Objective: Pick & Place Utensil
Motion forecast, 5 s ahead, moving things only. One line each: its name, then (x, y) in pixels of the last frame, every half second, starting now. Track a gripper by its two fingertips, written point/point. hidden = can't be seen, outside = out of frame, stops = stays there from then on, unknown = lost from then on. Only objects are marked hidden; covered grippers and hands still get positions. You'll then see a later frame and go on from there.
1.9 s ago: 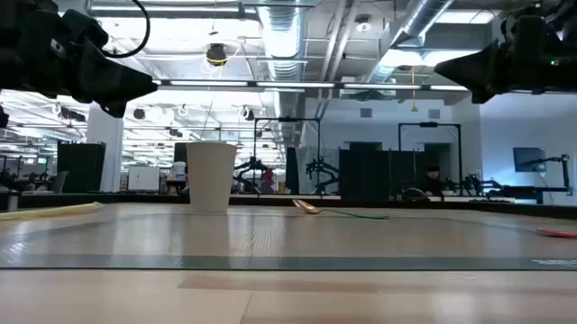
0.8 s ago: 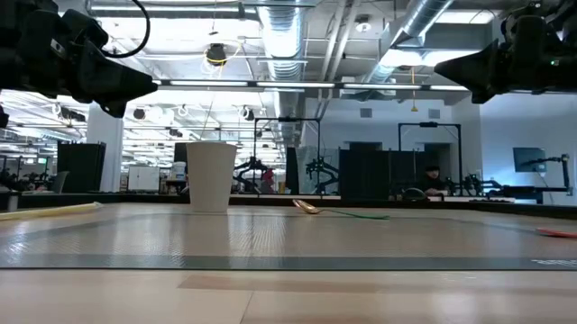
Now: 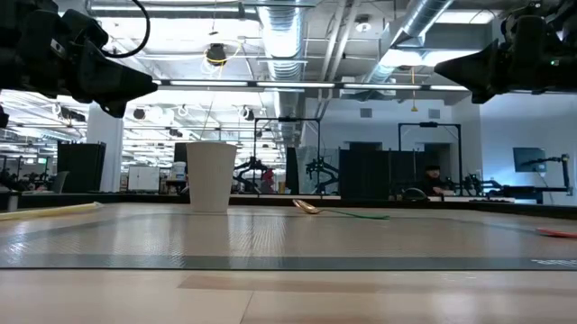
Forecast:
robot's left gripper: (157, 88)/(152, 83) (157, 88)/(152, 83) (157, 88)/(152, 83) (157, 88)/(152, 83) (157, 88)/(152, 83) (157, 88)/(152, 83) (157, 88)/(152, 83) (157, 88)/(152, 83) (157, 88)/(152, 83) (158, 83)/(153, 77) (160, 61)/(156, 54)

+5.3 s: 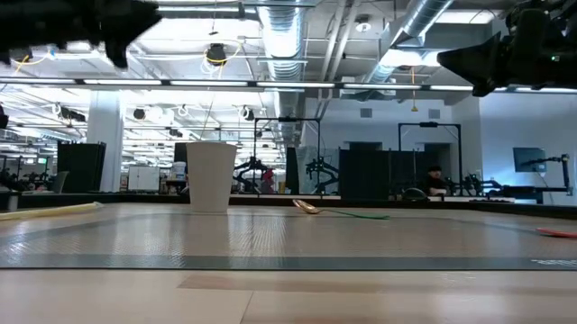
dark bowl: hidden hidden hidden hidden hidden hidden hidden (269, 164) (286, 171) (296, 176) (296, 176)
robot's left gripper: (163, 15)/(160, 6) (177, 46)/(174, 39) (99, 66)/(74, 35) outside outside outside (267, 147)/(268, 146) (275, 171)/(275, 170) (278, 169)/(279, 166) (292, 137)/(295, 134) (267, 83)/(268, 78)
robot's right gripper: (436, 59)/(436, 60) (434, 70)/(433, 73) (432, 79)/(432, 85) (432, 89)/(432, 94) (432, 94)/(432, 99) (432, 90)/(432, 95) (432, 79)/(432, 85) (432, 80)/(432, 85) (432, 80)/(432, 85) (432, 80)/(432, 85) (428, 80)/(427, 87)

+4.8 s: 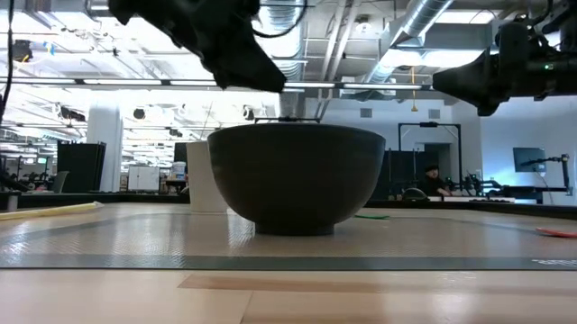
green-handled spoon: (335, 212) (335, 212) (335, 212) (335, 212) (340, 201) (349, 175) (351, 151) (353, 126) (355, 133) (357, 148) (359, 157)
robot's left gripper: (283, 89)/(285, 83) (259, 83)/(260, 77) (263, 85)/(266, 80) stops
robot's right gripper: (432, 80)/(432, 86) (408, 90)/(407, 97) (355, 150)/(359, 153) (325, 205)/(332, 205) (329, 215)/(330, 215) (329, 138)/(330, 138) (332, 80)/(332, 80) (331, 143)/(331, 143) (329, 173)/(329, 175) (323, 174)/(321, 178) (314, 131)/(313, 139)

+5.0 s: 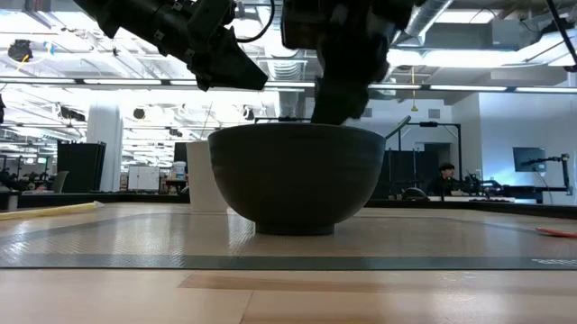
red-handled utensil: (564, 234) (564, 234) (564, 234) (564, 234) (564, 234) (556, 205) (503, 116) (405, 48) (324, 48) (289, 47) (288, 46)
robot's left gripper: (263, 86)/(266, 81) (263, 86)/(266, 81) (263, 87)/(266, 82) (263, 87)/(266, 82) (263, 87)/(266, 82) (263, 87)/(266, 82) (264, 85)/(267, 79) (279, 48)/(280, 38) (283, 32)/(283, 20) (283, 30)/(283, 19) (285, 13)/(285, 8)
robot's right gripper: (314, 131)/(313, 139) (389, 34)/(382, 49) (517, 60)/(506, 69) outside outside outside outside (368, 38)/(368, 38) (292, 63)/(292, 64) (286, 51)/(287, 52) (285, 46)/(285, 46)

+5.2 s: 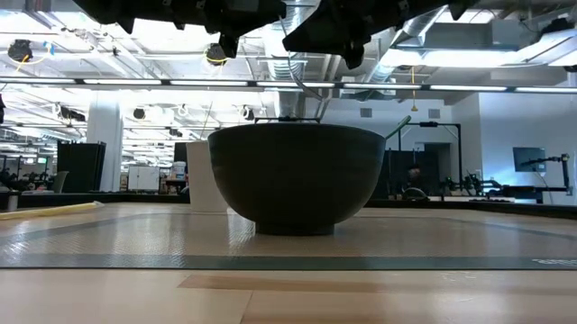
dark bowl: (296, 176) (296, 176) (296, 176) (296, 176) (298, 175) (305, 173) (311, 171) (316, 170) stops
red-handled utensil: (288, 45) (287, 34) (282, 46) (276, 62) (270, 81) (263, 104) (256, 126) (250, 142) (244, 147) (239, 147) (236, 146)
robot's left gripper: (285, 12)/(285, 10) (284, 2)/outside (259, 27)/(259, 25) (278, 55)/(278, 53) (280, 72)/(280, 71) (283, 107)/(283, 103) (275, 112)/(275, 108) (267, 129)/(266, 126) (263, 134)/(262, 130) (254, 125)/(249, 115) (233, 41)/(233, 30)
robot's right gripper: (285, 46)/(285, 46) (284, 38)/(286, 42) outside outside outside outside (324, 7)/(324, 14) (308, 74)/(308, 74) (306, 115)/(306, 115) (300, 109)/(300, 109) (332, 48)/(332, 48)

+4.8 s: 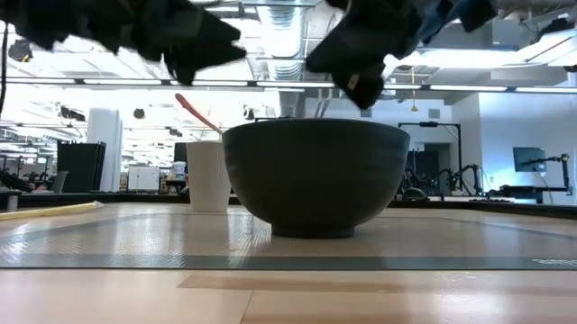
white paper cup: (211, 176) (211, 176) (212, 174) (213, 171) (199, 123) (170, 163) (175, 165) (179, 167) stops
robot's left gripper: (249, 55)/(244, 40) (218, 79)/(220, 71) (209, 136)/(210, 133) (209, 155)/(209, 155) (197, 96)/(196, 95) (171, 131)/(171, 131) (179, 141)/(175, 138) (179, 65)/(176, 52) (108, 138)/(112, 132) (72, 199)/(81, 197) (79, 209)/(88, 207)
robot's right gripper: (305, 70)/(305, 70) (343, 36)/(343, 36) (332, 73)/(332, 73) (325, 111)/(325, 111) (323, 108)/(323, 108) (321, 103)/(321, 103) (317, 94)/(317, 94) stops

